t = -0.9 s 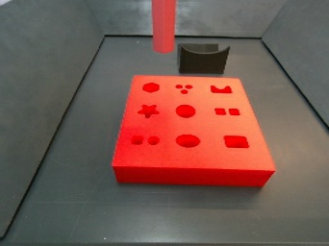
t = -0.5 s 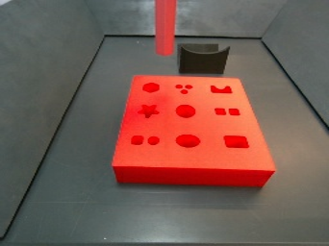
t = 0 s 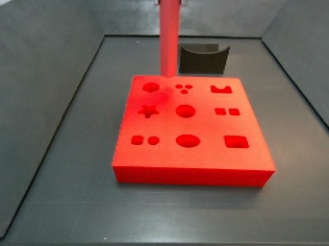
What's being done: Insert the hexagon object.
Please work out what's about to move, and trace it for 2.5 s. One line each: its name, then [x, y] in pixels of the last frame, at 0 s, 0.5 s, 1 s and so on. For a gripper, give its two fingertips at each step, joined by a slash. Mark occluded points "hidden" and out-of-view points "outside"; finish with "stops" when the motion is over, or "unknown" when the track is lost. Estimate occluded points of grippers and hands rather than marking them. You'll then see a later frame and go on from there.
red hexagonal peg: [169, 29] [156, 39] [152, 44] [149, 47] stops
robot gripper: [159, 5]/[181, 5] [144, 18]/[168, 19] [140, 24]/[163, 25] [137, 29]/[160, 31] [136, 30]/[160, 32] [136, 32]/[159, 34]

